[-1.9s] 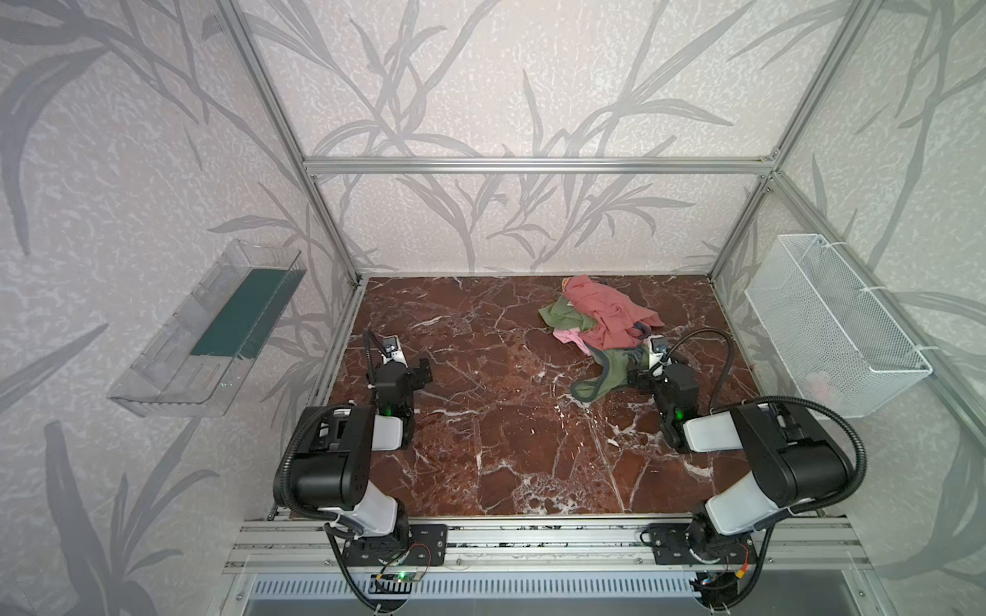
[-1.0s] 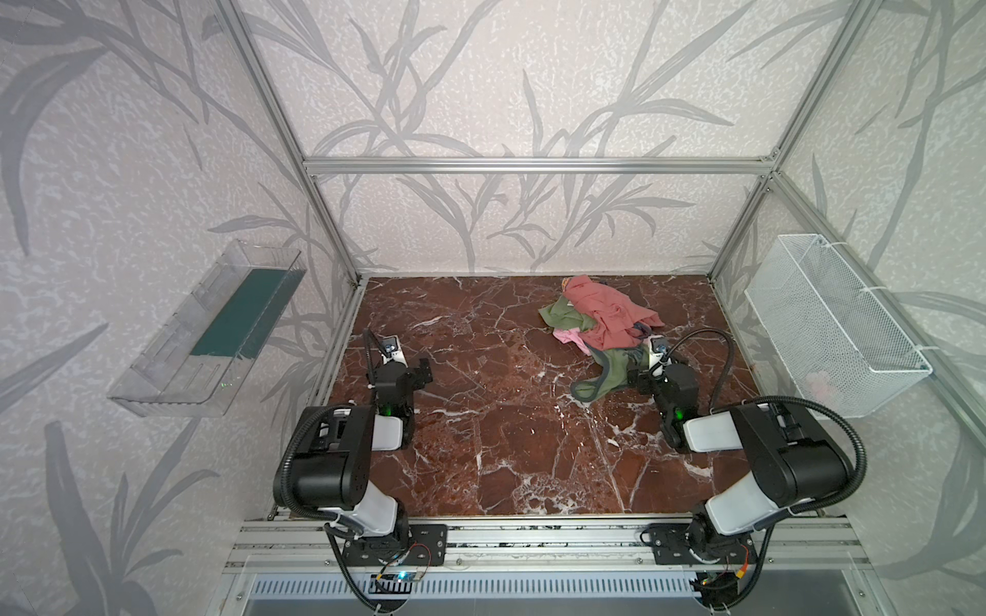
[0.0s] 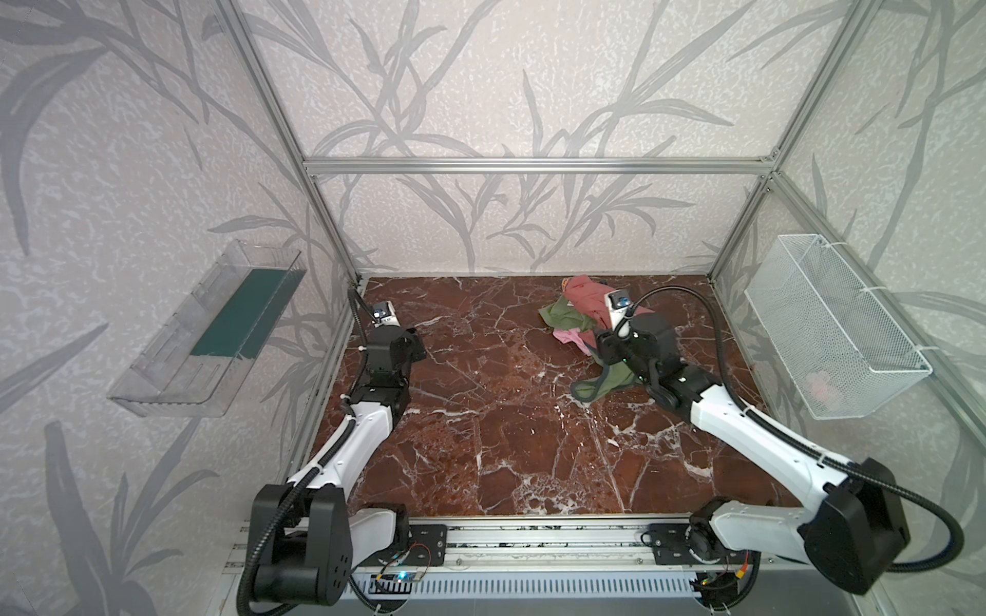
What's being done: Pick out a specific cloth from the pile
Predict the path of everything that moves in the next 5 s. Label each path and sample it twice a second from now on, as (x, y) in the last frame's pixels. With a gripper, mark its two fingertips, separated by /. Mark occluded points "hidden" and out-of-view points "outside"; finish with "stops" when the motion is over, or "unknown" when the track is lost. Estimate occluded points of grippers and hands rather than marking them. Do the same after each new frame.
olive green cloth: (599, 351) (599, 351) (599, 351) (599, 351) (599, 351) (599, 351) (599, 351) (601, 351) (612, 353) (620, 353) (629, 350)
coral red cloth: (610, 313) (610, 313) (610, 313) (610, 313) (610, 313) (610, 313) (610, 313) (611, 312) (614, 311) (618, 307) (630, 307)
robot's left gripper: (394, 330)/(412, 325) (415, 345)/(432, 340) (419, 346)/(436, 342) (421, 343)/(437, 339) (422, 344)/(438, 340) (423, 343)/(439, 338) stops
robot's right gripper: (595, 326)/(620, 318) (554, 352)/(565, 346) (554, 343)/(562, 339) (561, 338)/(568, 333) (564, 337)/(572, 331) (567, 335)/(573, 330) (567, 336)/(576, 328) (571, 332)/(571, 332) (585, 313)/(585, 313) (602, 312)/(603, 312) (613, 297)/(614, 297)

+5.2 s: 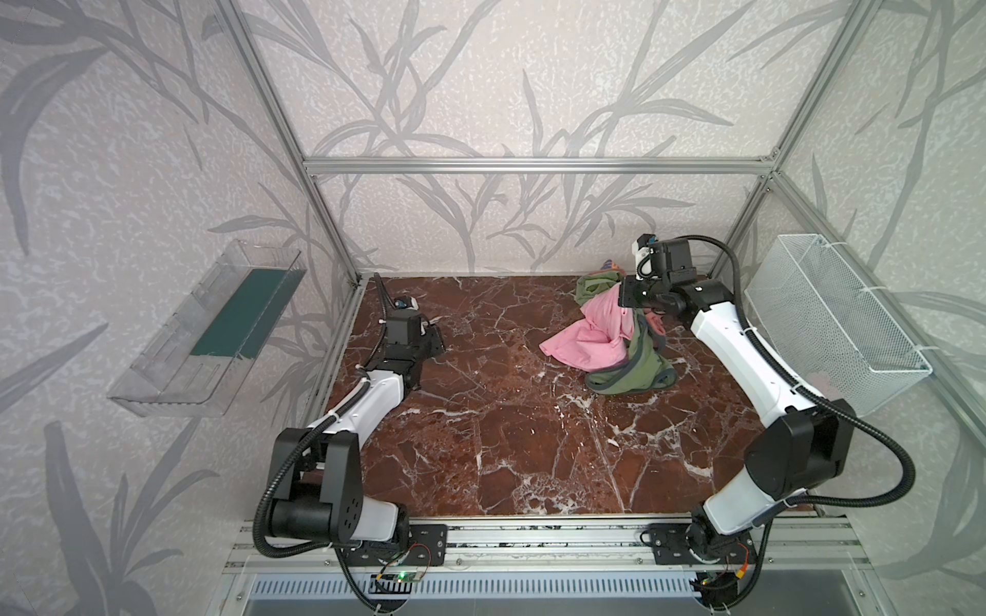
pink cloth: (596, 334) (602, 334) (600, 311) (575, 301) (538, 308) (473, 326) (451, 367) stops
robot's left gripper: (423, 333)/(439, 328) (422, 329)/(438, 325) (420, 328)/(436, 322) (418, 320)/(434, 314) (399, 318)/(416, 312) (386, 328)/(405, 321) (381, 338)/(401, 332) (383, 340)/(402, 333) (437, 353)/(455, 350) (482, 393)/(501, 395) (486, 412)/(504, 416)
robot's right gripper: (620, 289)/(620, 289) (633, 267)/(633, 267) (638, 232)/(638, 232) (617, 186)/(617, 186) (553, 203)/(553, 203) (469, 234)/(469, 234) (420, 277)/(420, 277) (410, 303)/(421, 301) (456, 318)/(469, 316) (532, 343)/(546, 341) (542, 353)/(557, 351)

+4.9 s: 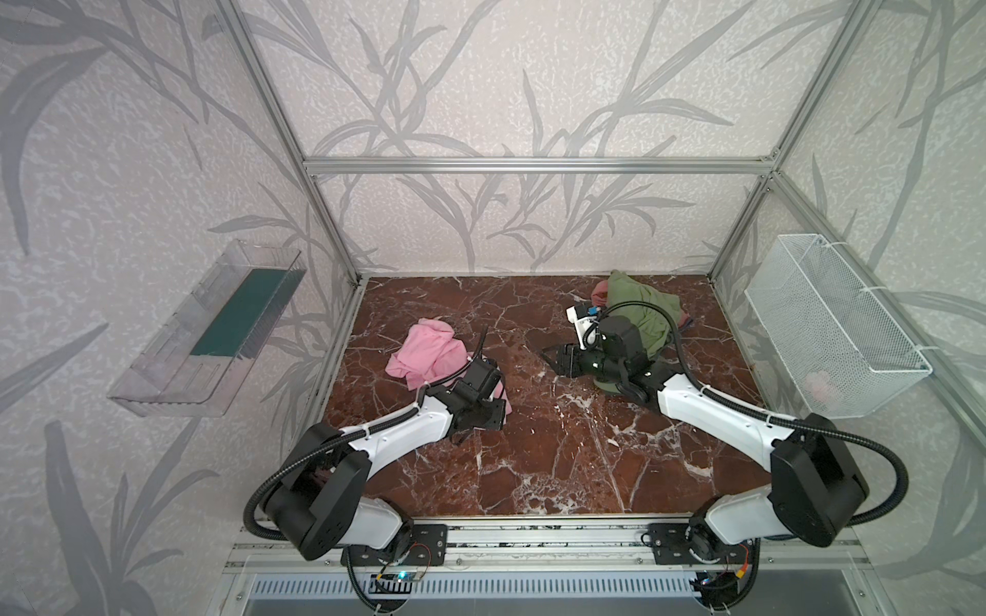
robot's left gripper: (486, 410)/(504, 413) (493, 414)/(506, 416) (498, 414)/(498, 414) (517, 385)/(517, 385) (491, 349)/(491, 349) (436, 332)/(436, 332) (413, 345)/(413, 345) (404, 360)/(413, 355) (401, 360)/(414, 352) (434, 404)/(449, 398) (441, 418)/(452, 414)
robot's right gripper: (541, 352)/(556, 350) (551, 356)/(566, 355) (560, 358)/(575, 357) (565, 355)/(580, 355) (565, 354)/(580, 355) (562, 350)/(576, 351) (561, 352)/(575, 353) stops

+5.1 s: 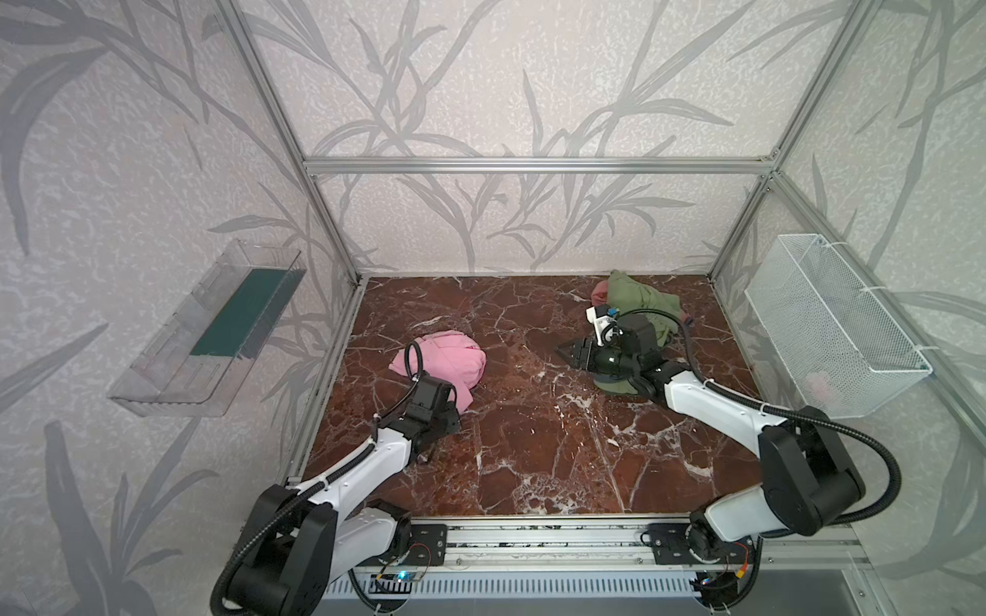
pink cloth: (447, 368) (446, 368) (445, 368) (451, 366) (447, 351) stops
robot's left gripper: (443, 416)/(451, 413) (443, 409)/(443, 409) (440, 394)/(440, 394) (457, 347)/(457, 347) (450, 333)/(450, 333) (445, 335)/(446, 335) (444, 334)/(452, 331) (410, 332)/(444, 321) (386, 365)/(424, 357) stops
robot's right gripper: (556, 349)/(569, 352) (556, 350)/(569, 353) (556, 350)/(569, 353) (556, 350)/(569, 352) (557, 351)/(570, 353) (558, 353)/(571, 355) (561, 351)/(575, 352) (616, 332)/(640, 335) (652, 364)/(684, 366) (642, 364)/(673, 363) (635, 359)/(672, 356)

